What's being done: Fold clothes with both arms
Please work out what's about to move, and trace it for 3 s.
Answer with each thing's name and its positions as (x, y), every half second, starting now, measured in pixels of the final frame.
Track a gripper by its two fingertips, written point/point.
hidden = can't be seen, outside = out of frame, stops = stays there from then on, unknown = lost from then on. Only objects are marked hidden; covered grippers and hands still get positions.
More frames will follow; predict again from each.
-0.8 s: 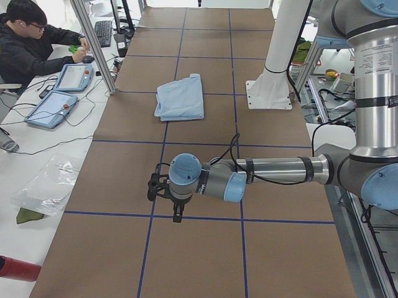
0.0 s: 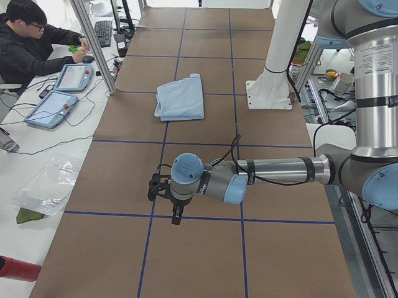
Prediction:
robot's left gripper: (174, 224)/(180, 203) (176, 227)/(182, 205) (176, 227)/(183, 206) (176, 228)/(183, 207) (177, 229)/(183, 207) (179, 233)/(185, 212) (179, 234)/(185, 212)

